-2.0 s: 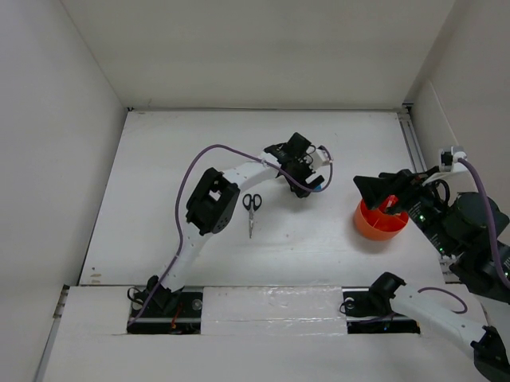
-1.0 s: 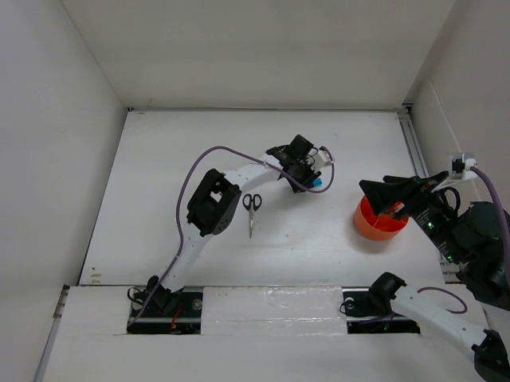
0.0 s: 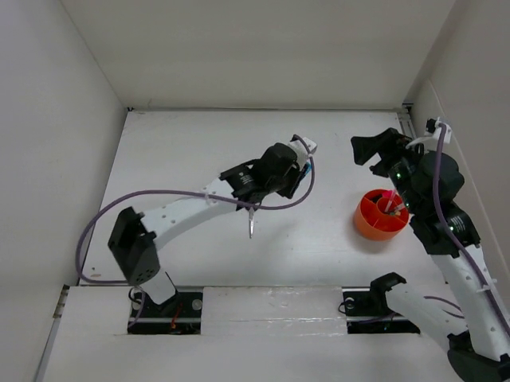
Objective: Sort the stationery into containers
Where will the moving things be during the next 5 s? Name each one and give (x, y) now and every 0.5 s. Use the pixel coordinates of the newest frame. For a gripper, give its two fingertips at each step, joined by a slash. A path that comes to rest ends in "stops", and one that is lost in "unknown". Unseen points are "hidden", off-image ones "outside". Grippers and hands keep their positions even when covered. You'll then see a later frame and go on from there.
black highlighter with blue cap: (300, 177) (298, 174) (296, 177) (295, 174) (304, 165) hidden hidden hidden hidden hidden hidden
robot's left gripper: (291, 180)/(296, 184) (291, 178)/(297, 182) (290, 179)/(296, 183) (289, 178)/(294, 182) (277, 172)/(304, 190) (196, 186)/(231, 186) (188, 198)/(222, 197) stops
robot's right gripper: (353, 137)/(376, 144) (304, 147)/(317, 148) (299, 162)/(307, 162) (295, 164)/(298, 164) (296, 161)/(299, 161) (379, 149)/(383, 153) (394, 170)/(398, 173) (388, 179)/(392, 182) (389, 179)/(393, 182) (388, 181)/(392, 184) (382, 179)/(394, 188)

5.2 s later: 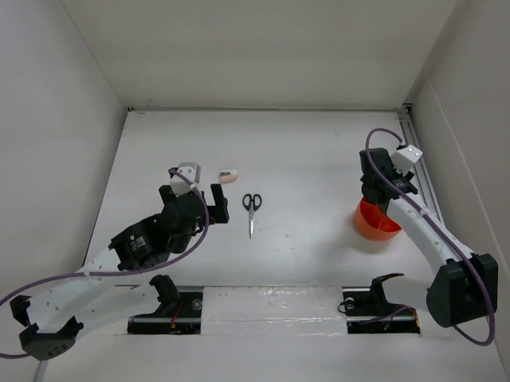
black-handled scissors: (252, 213) (252, 213) (252, 213) (252, 213) (251, 212) (252, 215) (256, 219) (269, 208) (270, 199) (273, 202) (283, 201)
robot's left gripper: (192, 199)/(225, 199) (204, 207)/(236, 204) (211, 202)/(238, 195) (227, 197)/(248, 193) (226, 202)/(244, 200) (239, 200)/(240, 199) (245, 202)/(246, 202) (256, 187)/(258, 188) (258, 181)/(260, 181) (261, 183)/(263, 184) (265, 186)/(266, 186)
robot's right gripper: (376, 177)/(392, 187) (329, 145)/(351, 154) (321, 156)/(342, 158) (311, 174)/(332, 174) (311, 176)/(331, 174) (314, 174)/(334, 173) (312, 175)/(328, 175) (298, 192)/(309, 187) (279, 212)/(284, 205) (268, 197)/(274, 194) (267, 190)/(268, 189)

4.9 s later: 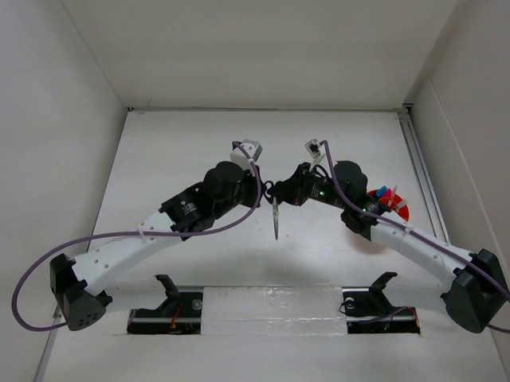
black-handled scissors: (275, 205) (311, 187) (350, 176) (368, 176) (378, 184) (372, 192) (365, 199) (365, 203) (363, 205) stops
robot's left gripper: (265, 186)/(266, 186) (242, 178)/(272, 185) (220, 186)/(252, 190) (217, 200)/(247, 206) (212, 200)/(242, 206) (211, 200)/(241, 207) (213, 201)/(242, 208) (214, 202)/(243, 210) (214, 201)/(242, 210) (201, 200)/(232, 201) (198, 199)/(230, 193)
robot's right gripper: (267, 190)/(268, 189) (284, 181)/(286, 181) (354, 156)/(357, 157) (373, 163)/(376, 164) (381, 175)/(385, 175) (365, 185)/(368, 184) (356, 183)/(359, 182) (357, 192)/(360, 191) (354, 195)/(364, 192) (346, 155)/(375, 144) (333, 149)/(358, 152)

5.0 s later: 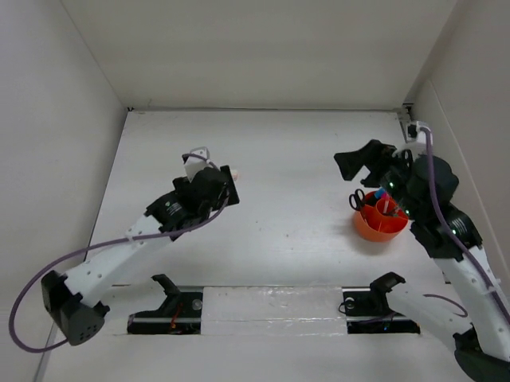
small pink and white stapler: (228, 177) (228, 177) (228, 177) (228, 177) (228, 177) (228, 177) (235, 177) (249, 177) (277, 173) hidden hidden
robot's left gripper: (200, 197)/(231, 190) (212, 164)/(236, 150) (218, 177)/(235, 156) (220, 193)/(230, 170) (219, 189)/(228, 166) (220, 187)/(227, 166) (223, 181)/(225, 175) (234, 174)/(238, 170) (276, 163)/(282, 163) (284, 176)/(290, 177) (286, 178)/(291, 179)
robot's right gripper: (335, 153)/(360, 156) (319, 177)/(342, 174) (299, 201)/(320, 193) (299, 206)/(318, 196) (299, 210)/(317, 198) (301, 214)/(319, 202) (309, 215)/(325, 202) (303, 220)/(319, 206) (279, 215)/(296, 204) (277, 191)/(295, 186) (277, 189)/(284, 187)

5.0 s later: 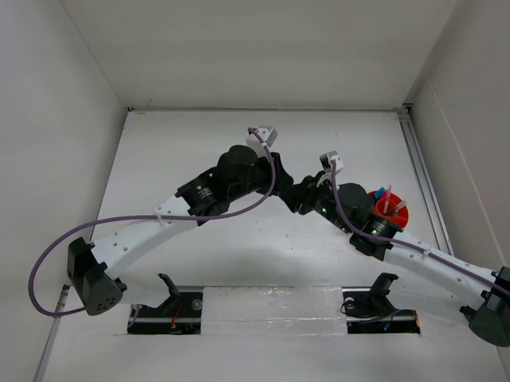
small pink and white stapler: hidden hidden (282, 192) (283, 191) (284, 191) (301, 187) hidden hidden hidden hidden hidden
robot's left gripper: (286, 178)/(291, 179) (287, 180)/(292, 181) (287, 181)/(292, 182) (288, 178)/(293, 180) (289, 179)/(294, 180) (265, 174)/(294, 175) (188, 190)/(219, 177) (196, 206)/(228, 200) (195, 203)/(227, 198) (198, 203)/(230, 199) (201, 203)/(233, 199)
robot's right gripper: (277, 189)/(284, 187) (277, 191)/(285, 188) (284, 189)/(291, 187) (280, 187)/(287, 185) (282, 186)/(287, 185) (286, 183)/(292, 182) (353, 180)/(359, 186) (404, 202)/(408, 211) (400, 210)/(403, 220) (397, 221)/(398, 231) (394, 217)/(396, 226)

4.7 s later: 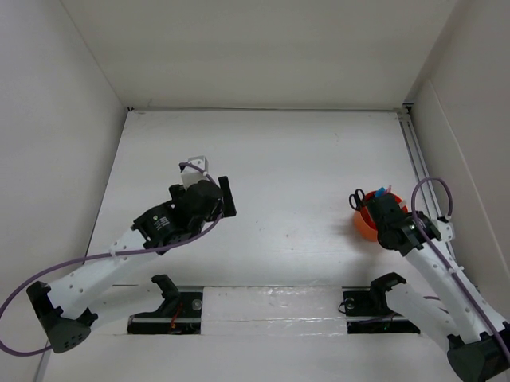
robot's left gripper: (198, 204)/(230, 200) (202, 202)/(234, 200) (205, 205)/(237, 203) (205, 205)/(236, 203) (205, 204)/(236, 203) (206, 204)/(237, 203) (207, 204)/(238, 204) (208, 205)/(239, 205) stops

